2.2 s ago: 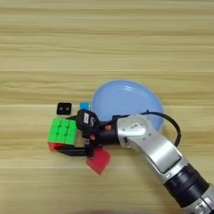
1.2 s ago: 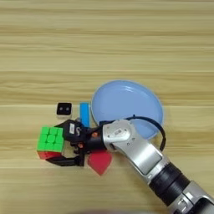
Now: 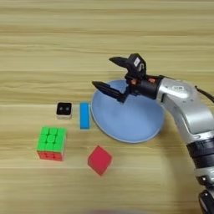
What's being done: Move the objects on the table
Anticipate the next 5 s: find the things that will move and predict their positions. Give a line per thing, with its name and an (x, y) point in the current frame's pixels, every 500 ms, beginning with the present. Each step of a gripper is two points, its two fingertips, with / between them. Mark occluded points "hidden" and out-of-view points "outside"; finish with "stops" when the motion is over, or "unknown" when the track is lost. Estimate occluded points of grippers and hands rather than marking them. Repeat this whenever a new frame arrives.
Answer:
light blue plate: (128, 111) (128, 111) (128, 111) (128, 111) (129, 113) (134, 118) (138, 123) (140, 127) (139, 128) (140, 129) (142, 128)
black robot gripper: (109, 59)/(92, 82) (123, 69)/(106, 90) (123, 80)/(108, 103) (124, 92)/(110, 115) (125, 101)/(113, 125) (127, 106)/(117, 133) (130, 112)/(122, 140) (131, 116)/(125, 146) (132, 119)/(127, 150) (132, 115)/(128, 148) (128, 101)/(125, 137)

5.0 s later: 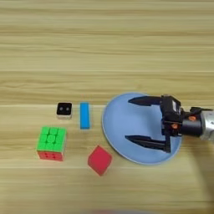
red cube block: (100, 160) (100, 160) (100, 160) (100, 160) (99, 159) (102, 147) (106, 127) (113, 111) (128, 110) (135, 112) (134, 114)
black robot gripper: (128, 101)/(125, 137) (110, 126)/(117, 169) (96, 136)/(105, 181) (90, 139)/(98, 179) (90, 144)/(96, 176) (94, 134)/(97, 161) (100, 114)/(100, 140) (108, 98)/(105, 122) (124, 99)/(120, 120) (132, 100)/(127, 121) (130, 96)/(122, 121)

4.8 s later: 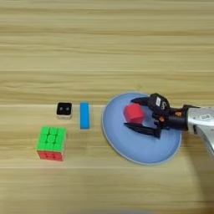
Rubik's cube: (51, 143) (51, 143) (51, 143) (51, 143) (51, 143) (51, 143) (51, 143) (51, 143) (59, 135) (79, 117) (99, 98)
black robot gripper: (131, 101)/(124, 124) (128, 89)/(118, 117) (119, 85)/(109, 116) (90, 106)/(87, 144) (73, 123)/(71, 165) (64, 128)/(61, 169) (57, 125)/(52, 163) (53, 125)/(49, 156) (61, 119)/(57, 146) (82, 101)/(76, 126) (102, 84)/(96, 106)

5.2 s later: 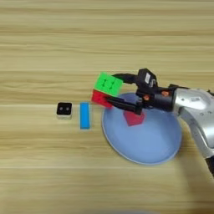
Rubik's cube: (107, 90) (121, 100) (134, 110) (144, 123) (146, 134) (147, 137) (147, 140) stops
red cube block: (134, 114) (134, 114) (134, 114) (133, 113) (131, 111) stops
black robot gripper: (110, 77)/(104, 98) (123, 86)/(119, 109) (136, 95)/(133, 120) (145, 107)/(145, 133) (147, 114)/(148, 143) (146, 108)/(146, 140) (144, 101)/(145, 138) (144, 92)/(143, 129) (141, 86)/(137, 124) (138, 83)/(132, 121) (137, 86)/(133, 123)

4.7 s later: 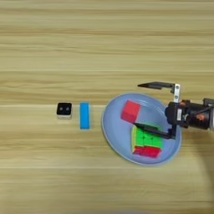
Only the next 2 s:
black robot gripper: (137, 86)/(133, 123) (136, 86)/(133, 123) (137, 86)/(134, 122) (138, 83)/(135, 120) (139, 80)/(135, 118)

